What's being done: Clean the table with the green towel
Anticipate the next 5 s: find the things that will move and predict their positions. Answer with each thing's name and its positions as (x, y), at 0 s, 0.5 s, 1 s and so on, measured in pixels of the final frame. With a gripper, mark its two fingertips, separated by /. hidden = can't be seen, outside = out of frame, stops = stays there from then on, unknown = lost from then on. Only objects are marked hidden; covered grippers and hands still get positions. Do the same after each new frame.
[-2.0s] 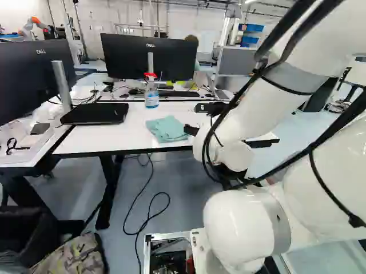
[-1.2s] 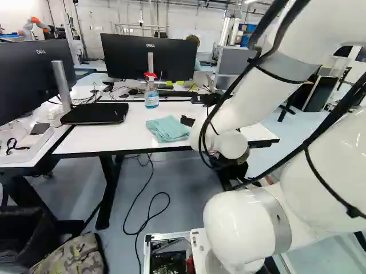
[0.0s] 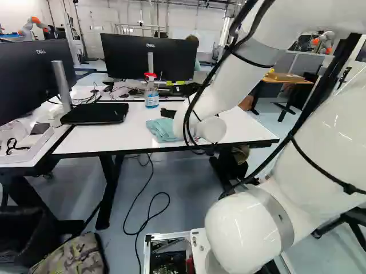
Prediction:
green towel: (168, 129) (168, 129) (168, 129) (168, 129) (168, 129) (168, 128) (169, 127) (171, 124) (178, 124) (186, 125) (193, 125)
robot's right gripper: (164, 109)/(187, 107) (164, 115)/(186, 113) (163, 123)/(185, 120) (161, 129)/(182, 125) (164, 129)/(179, 127) (169, 128)/(173, 128) (169, 124)/(173, 124) (170, 119)/(173, 118) (175, 119)/(178, 119) (184, 120)/(187, 120) (193, 121)/(196, 120)

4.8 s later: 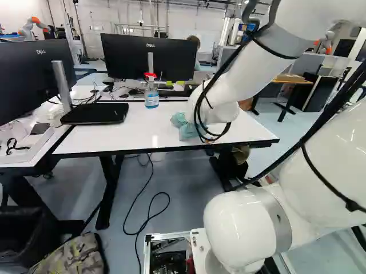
green towel: (190, 125) (197, 124) (202, 125) (201, 129) (201, 130) (201, 130) (202, 127) (201, 123) (198, 120) (193, 122) (192, 126)
robot's right gripper: (189, 121)/(193, 120) (198, 120)/(202, 120) (201, 120)/(205, 120) (200, 126)/(204, 126) (200, 128)/(203, 128) (200, 130)/(204, 130) (201, 127)/(204, 127) (202, 123)/(205, 123) (197, 119)/(200, 119) (191, 121)/(194, 121) (191, 125)/(194, 125)

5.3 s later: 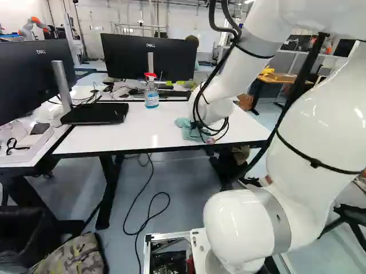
green towel: (193, 128) (200, 130) (206, 129) (205, 124) (200, 120) (194, 121) (193, 125) (196, 129) (195, 128) (191, 127) (185, 127)
robot's right gripper: (193, 128)/(196, 128) (201, 130)/(204, 130) (207, 128)/(210, 128) (205, 124)/(208, 124) (200, 120)/(203, 120) (193, 121)/(196, 121) (191, 125)/(195, 124) (196, 129)/(199, 129) (199, 128)/(202, 128) (190, 123)/(194, 123) (182, 123)/(185, 123)

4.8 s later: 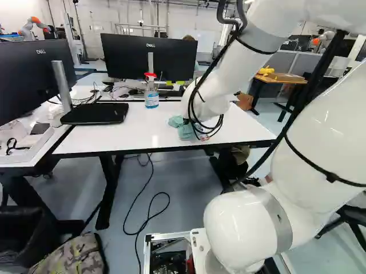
green towel: (187, 127) (182, 127) (183, 128) (185, 127) (191, 125) (196, 123) stops
robot's right gripper: (185, 123)/(189, 123) (180, 124)/(183, 124) (181, 126)/(185, 126) (182, 125)/(185, 125) (189, 122)/(193, 122) (197, 120)/(200, 120) (198, 122)/(201, 123) (198, 124)/(201, 125) (197, 124)/(201, 125) (192, 124)/(195, 124) (199, 124)/(202, 124)

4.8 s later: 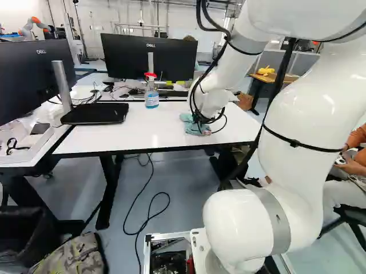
green towel: (196, 123) (198, 125) (201, 127) (197, 125) (194, 121) (199, 122) (198, 124) (193, 124) (188, 123) (186, 125) (185, 124)
robot's right gripper: (196, 124)/(199, 124) (204, 124)/(207, 125) (200, 127)/(203, 128) (195, 125)/(199, 125) (195, 121)/(198, 121) (201, 122)/(205, 122) (198, 124)/(201, 125) (191, 123)/(194, 124) (185, 119)/(188, 120) (182, 122)/(185, 123) (182, 123)/(185, 123)

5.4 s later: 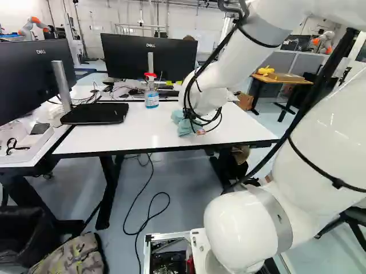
green towel: (188, 122) (192, 117) (194, 113) (192, 110) (191, 108) (190, 108) (190, 109) (190, 110) (189, 111) (190, 111) (193, 111)
robot's right gripper: (186, 118)/(190, 118) (193, 113)/(196, 113) (193, 109)/(196, 109) (191, 105)/(194, 106) (188, 102)/(191, 103) (188, 102)/(191, 103) (190, 106)/(193, 106) (189, 109)/(192, 109) (189, 111)/(192, 111) (190, 112)/(193, 112) (195, 111)/(198, 112)

